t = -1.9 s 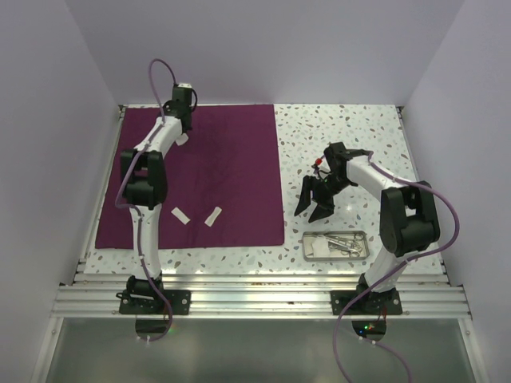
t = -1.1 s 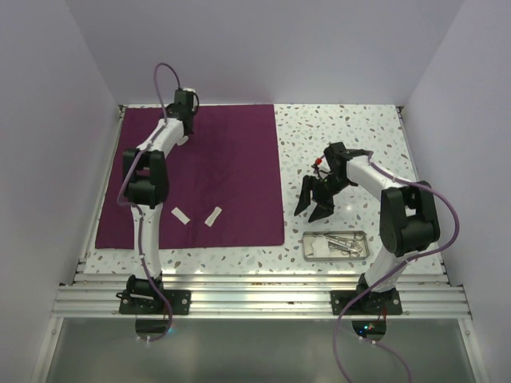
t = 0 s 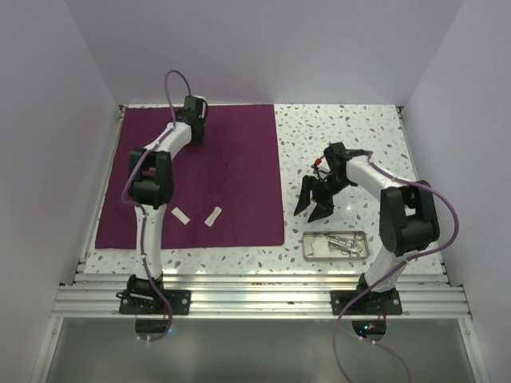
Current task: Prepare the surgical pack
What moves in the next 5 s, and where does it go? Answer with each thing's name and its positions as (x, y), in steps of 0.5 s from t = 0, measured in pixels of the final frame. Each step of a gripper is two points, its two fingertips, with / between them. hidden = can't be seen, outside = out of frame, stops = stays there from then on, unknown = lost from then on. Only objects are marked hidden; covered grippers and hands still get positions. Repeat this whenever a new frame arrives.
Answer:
white gauze pad: hidden hidden hidden hidden hidden hidden hidden (195, 151) (220, 184) (228, 199) (231, 203)
robot's left gripper: (185, 138)/(195, 139) (183, 136)/(192, 137) (182, 137)/(186, 138) (181, 138)/(188, 139) (182, 138)/(188, 139) (186, 139)/(188, 139) (187, 138)/(187, 138) (190, 136)/(190, 136) (222, 192)/(222, 192) (227, 199)/(227, 199) (229, 201)/(229, 201)
robot's right gripper: (295, 214)/(308, 221) (295, 215)/(307, 221) (295, 216)/(307, 222) (294, 216)/(307, 223) (294, 216)/(307, 222) (294, 216)/(306, 222) (292, 213)/(304, 219) (271, 198)/(285, 206) (239, 182)/(256, 195) (227, 189)/(243, 203) (224, 198)/(235, 207)

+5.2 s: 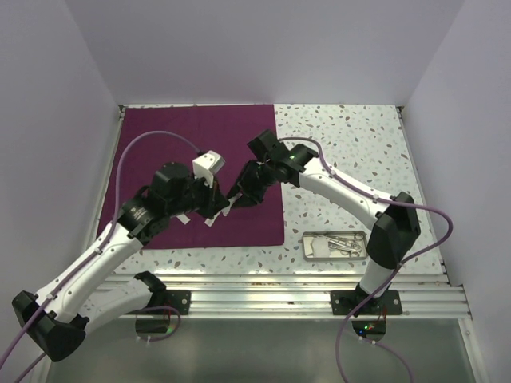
white gauze pad: (231, 203) (251, 215) (315, 233) (317, 240) (317, 244) stops
robot's left gripper: (229, 202)/(229, 202) (225, 202)/(237, 210) (224, 203)/(236, 209) (224, 205)/(235, 212) (222, 206)/(233, 212) (222, 206)/(233, 212) (221, 207)/(232, 213) (209, 206)/(221, 209) (201, 213)/(208, 214) (205, 214)/(216, 215) (208, 218)/(215, 218)
robot's right gripper: (225, 200)/(231, 206) (251, 216)/(251, 216) (314, 232)/(314, 232) (316, 243)/(316, 243) (316, 245)/(316, 245) (315, 246)/(317, 246) (316, 245)/(327, 247) (321, 243)/(322, 243) (314, 230)/(324, 231) (312, 232)/(321, 234) (310, 235)/(319, 236)

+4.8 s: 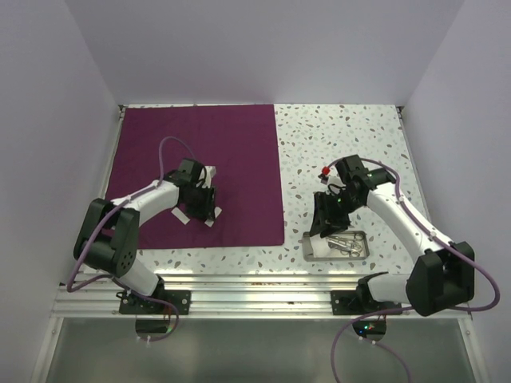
white strip packet: (213, 216) (214, 217) (217, 214) (231, 209) (239, 209) hidden hidden (339, 247) (338, 247) stops
robot's left gripper: (205, 217)/(214, 218) (210, 221)/(215, 221) (213, 220)/(213, 220) (230, 209)/(230, 209) (237, 214)/(237, 214) (238, 216)/(238, 216) (235, 216)/(238, 215) (220, 217)/(225, 216) (218, 216)/(224, 216) (213, 212)/(219, 212) (204, 212)/(213, 210)
robot's right gripper: (311, 234)/(320, 235) (309, 234)/(318, 235) (299, 231)/(307, 233) (246, 210)/(258, 216) (232, 205)/(241, 210) (237, 211)/(238, 212) (252, 212)/(252, 212) (334, 238)/(334, 238) (331, 242)/(347, 245) (338, 242)/(338, 242) (336, 244)/(336, 244)

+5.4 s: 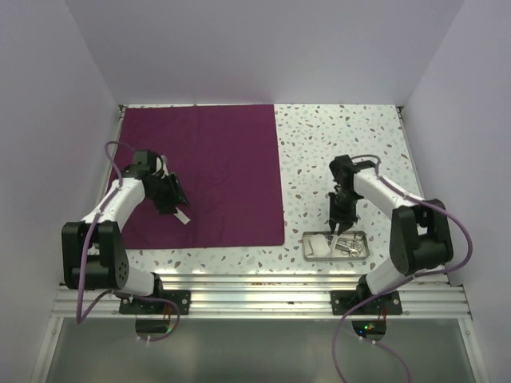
white strip packet: (180, 215) (180, 215) (183, 214) (186, 212) (186, 211) (186, 211) (186, 211) (186, 210) (188, 207) (207, 207) (226, 207)
robot's left gripper: (178, 210)/(189, 205) (176, 218)/(181, 213) (181, 217)/(186, 212) (184, 215)/(184, 214) (183, 214)/(183, 214) (176, 210)/(181, 206) (183, 218)/(188, 212) (187, 213)/(190, 208) (186, 208)/(188, 205) (187, 208)/(188, 206) (195, 195)/(195, 195)
robot's right gripper: (332, 233)/(338, 234) (322, 225)/(333, 227) (319, 225)/(331, 228) (318, 224)/(329, 226) (313, 226)/(323, 228) (307, 228)/(318, 229) (307, 228)/(318, 230) (307, 229)/(318, 230) (305, 231)/(315, 233) (303, 231)/(314, 233) (288, 227)/(303, 229)

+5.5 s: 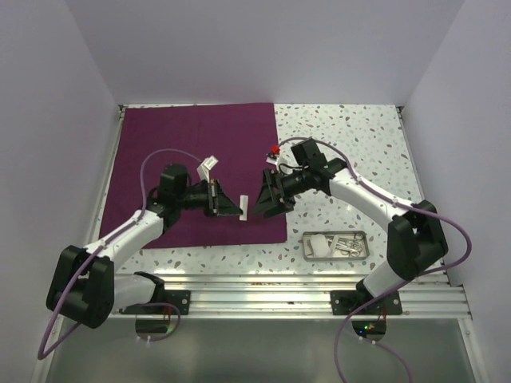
white gauze pad: (319, 246) (319, 246) (319, 246) (319, 246) (319, 246) (319, 246) (319, 246) (318, 248) (314, 251) (288, 215) (218, 195)
white strip packet: (333, 245) (333, 245) (333, 245) (333, 245) (333, 245) (333, 245) (333, 245) (331, 245) (324, 242) (298, 204) (227, 185)
white strip packet: (244, 207) (248, 212) (252, 216) (278, 224) (329, 239) (338, 246) (339, 247) (336, 247) (328, 242) (302, 205) (230, 185)
metal instrument tray: (335, 246) (335, 246) (335, 246) (335, 246) (335, 246) (335, 246) (335, 246) (333, 246) (326, 241) (300, 202) (229, 183)
robot's left gripper: (242, 211)/(242, 211) (250, 220)/(250, 220) (251, 220)/(251, 220) (238, 217)/(244, 214) (228, 225)/(235, 223) (220, 210)/(228, 209) (223, 200)/(232, 200) (221, 199)/(230, 199) (219, 188)/(228, 188) (192, 176)/(202, 175) (178, 179)/(188, 176)
robot's right gripper: (253, 213)/(263, 216) (249, 217)/(255, 221) (250, 214)/(250, 214) (295, 213)/(295, 213) (334, 239)/(336, 240) (341, 236)/(355, 244) (344, 256)/(352, 263) (344, 255)/(348, 259) (348, 251)/(348, 251) (319, 202)/(319, 202) (247, 185)/(247, 185)

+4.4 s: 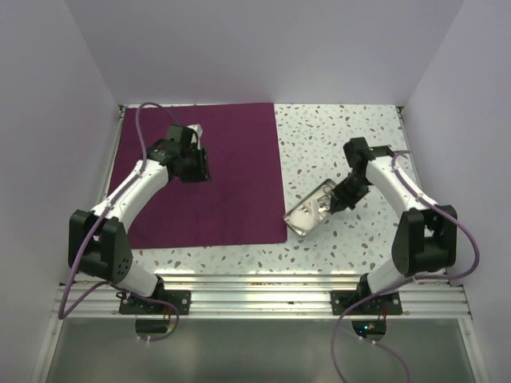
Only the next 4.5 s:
white gauze pad: (301, 220) (226, 191) (197, 208) (195, 211) (196, 211) (197, 211) (216, 220) (225, 225) (220, 220) (220, 219)
white strip packet: (311, 209) (236, 181) (206, 198) (204, 201) (204, 201) (206, 202) (227, 212) (237, 221) (233, 217) (233, 217)
white strip packet: (315, 210) (239, 181) (209, 198) (207, 199) (208, 200) (210, 200) (230, 211) (241, 221) (237, 217) (237, 217)
metal instrument tray: (314, 207) (238, 179) (209, 194) (208, 196) (209, 197) (211, 197) (233, 209) (244, 219) (240, 215) (240, 215)
purple cloth: (196, 175) (196, 175) (196, 175) (196, 175) (197, 175) (199, 176) (227, 187) (245, 196) stops
robot's left gripper: (201, 180)/(210, 179) (181, 177)/(191, 175) (174, 183)/(183, 180) (168, 187)/(178, 183) (168, 188)/(178, 184) (167, 192)/(177, 187) (172, 194)/(182, 190) (187, 198)/(195, 195) (187, 184)/(195, 181) (180, 191)/(189, 187)
robot's right gripper: (332, 212)/(332, 212) (259, 183)/(259, 183) (226, 199)/(226, 199) (228, 188)/(237, 192) (246, 173)/(255, 172) (261, 184)/(276, 180) (294, 208)/(312, 207) (286, 232)/(309, 230) (288, 204)/(310, 203) (282, 199)/(303, 198)

